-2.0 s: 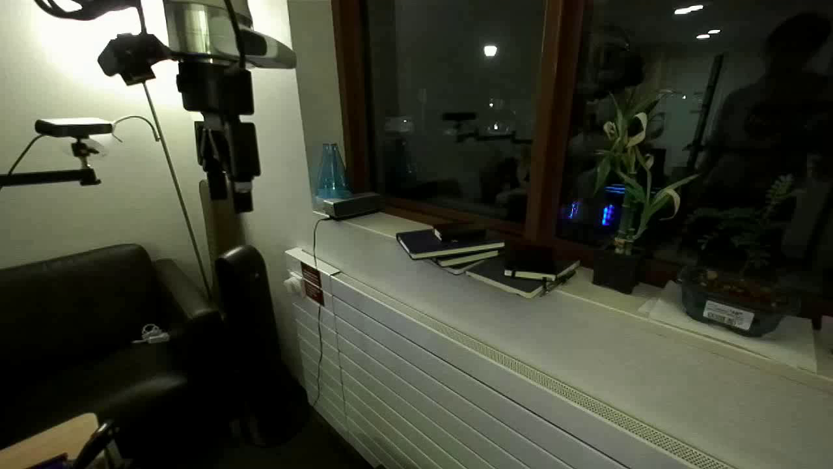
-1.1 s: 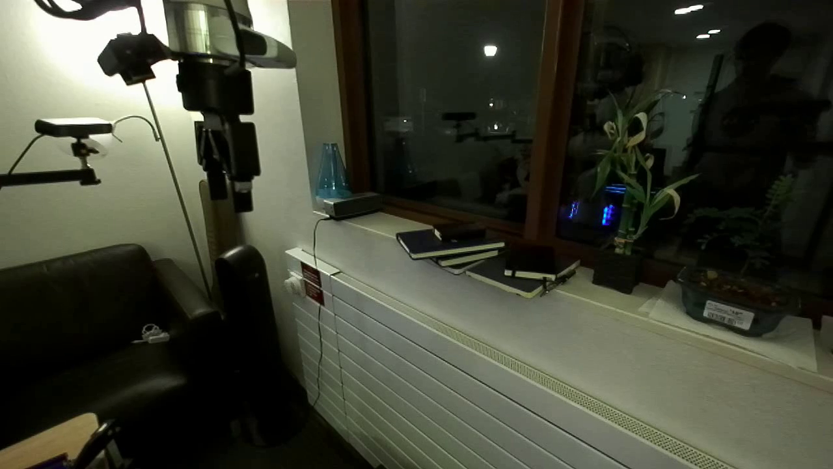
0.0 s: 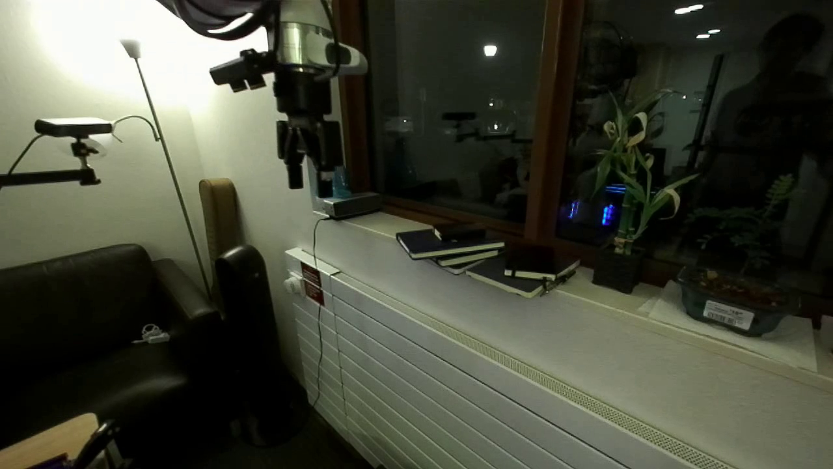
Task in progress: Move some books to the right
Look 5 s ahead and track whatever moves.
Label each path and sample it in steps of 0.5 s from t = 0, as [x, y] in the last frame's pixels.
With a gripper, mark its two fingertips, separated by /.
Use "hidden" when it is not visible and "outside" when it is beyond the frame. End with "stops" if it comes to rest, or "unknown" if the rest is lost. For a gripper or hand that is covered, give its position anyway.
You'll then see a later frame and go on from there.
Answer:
gripper: [324, 198]/[298, 191] [383, 198]/[357, 191] [404, 198]/[385, 191] [426, 203]/[409, 197] [450, 220]/[432, 214] [460, 228]/[441, 221] [462, 230]/[444, 223] [459, 227]/[444, 218] [458, 228]/[444, 219] [461, 237]/[448, 227] [459, 239]/[449, 231]

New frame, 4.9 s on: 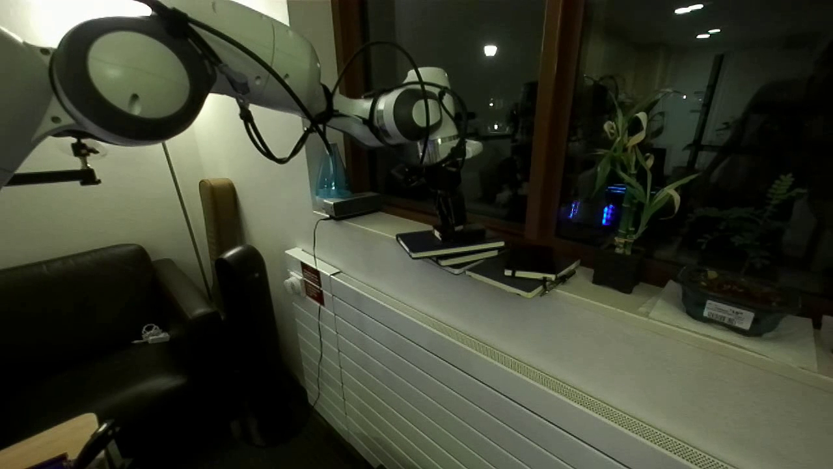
small black notebook: [459, 232] [459, 232] [445, 210] [420, 191] [396, 190] [388, 204] [384, 216] [386, 224] stops
gripper: [460, 241]/[448, 231] [459, 238]/[450, 230] [446, 218]/[436, 211] [427, 199]/[415, 194] [404, 198]/[391, 193] [395, 209]/[381, 204] [387, 224]/[373, 219] [393, 225]/[376, 221] [398, 218]/[378, 214] [420, 202]/[399, 198] [436, 191]/[415, 188]

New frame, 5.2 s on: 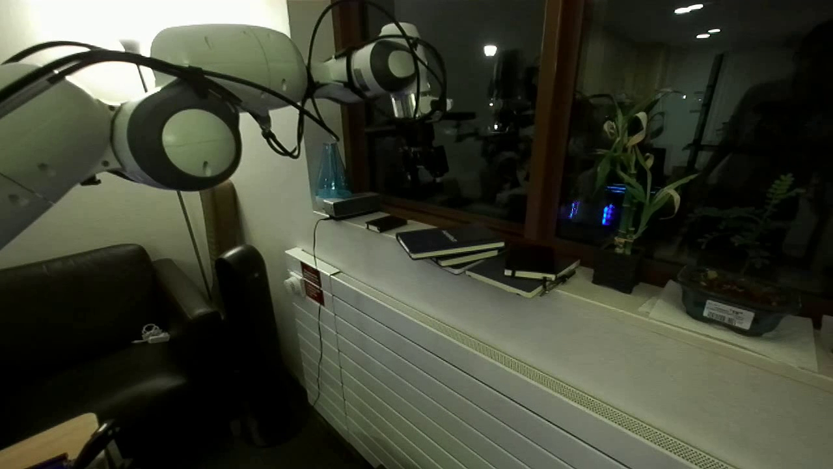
gripper: [440, 193]/[419, 190] [441, 199]/[419, 200] [432, 211]/[409, 218] [429, 219]/[405, 234] [427, 229]/[403, 250] [423, 231]/[401, 259] [413, 235]/[394, 270] [424, 237]/[402, 268] [425, 222]/[403, 252] [424, 216]/[405, 250] [423, 214]/[407, 249]

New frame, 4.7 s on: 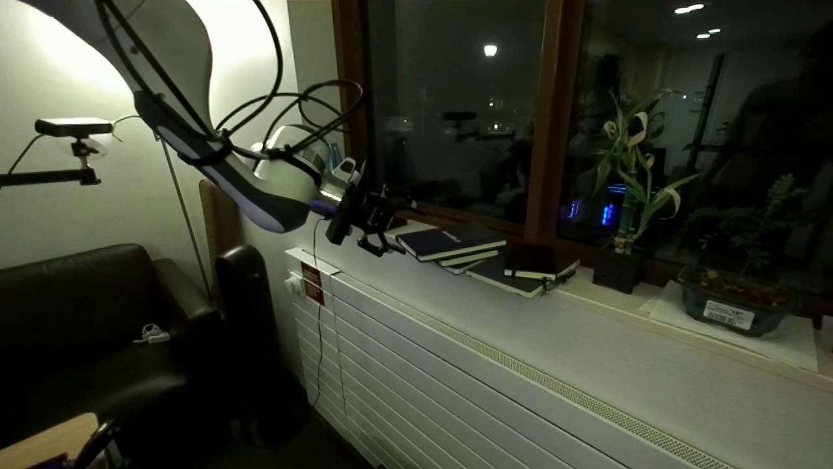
large dark blue notebook: [450, 242] [451, 242] [452, 241] [454, 240] [456, 239] [461, 238] [466, 236] [469, 228] [460, 213] [440, 193] [407, 188]
gripper: [424, 216]/[406, 250] [422, 213]/[407, 248] [421, 211]/[408, 246] [425, 211]/[415, 246] [428, 211]/[421, 246] [431, 213]/[427, 246] [434, 225]/[432, 241] [436, 222]/[435, 229] [432, 207]/[432, 214] [409, 186]/[409, 193] [378, 177]/[377, 184]

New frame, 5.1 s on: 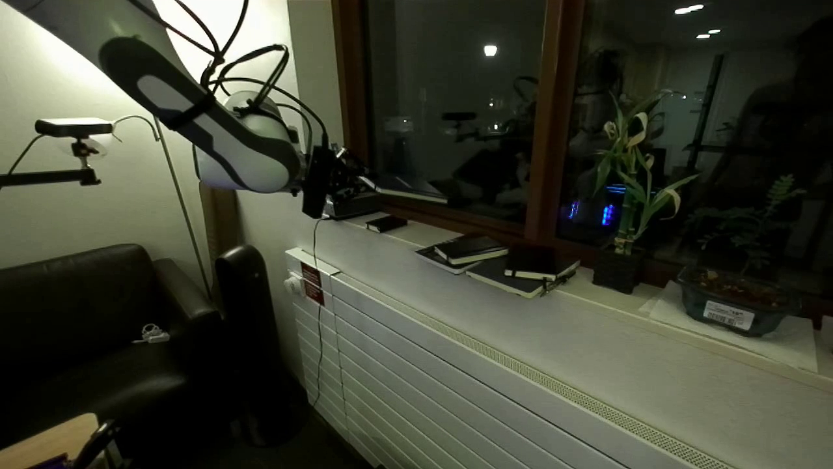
large dark blue notebook: [402, 188] [386, 185] [370, 183] [356, 181] [366, 186] [375, 189] [374, 190] [373, 191] [375, 194] [383, 201] [380, 204]
gripper: [375, 176]/[373, 183] [355, 175]/[353, 182] [338, 176]/[336, 182] [337, 172]/[336, 178] [361, 188]/[359, 194] [361, 180]/[360, 186] [358, 182]/[358, 188] [358, 185]/[358, 191] [363, 188]/[363, 194] [372, 195]/[371, 201] [365, 200]/[364, 206]

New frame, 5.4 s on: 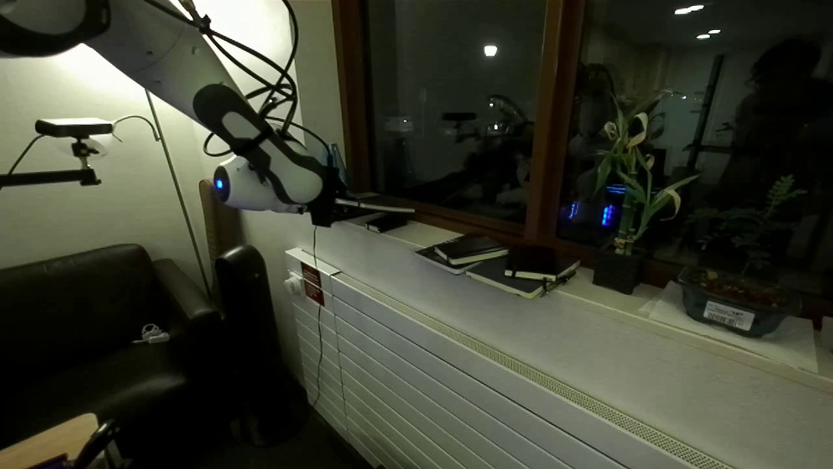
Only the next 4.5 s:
gripper: [353, 200]/[352, 206] [347, 203]/[346, 209] [350, 202]/[349, 208] [359, 196]/[357, 207] [378, 199]/[369, 226] [380, 234]/[359, 265] [368, 284]/[334, 305] [369, 286]/[334, 292] [366, 221]/[336, 216] [361, 133]/[335, 130]

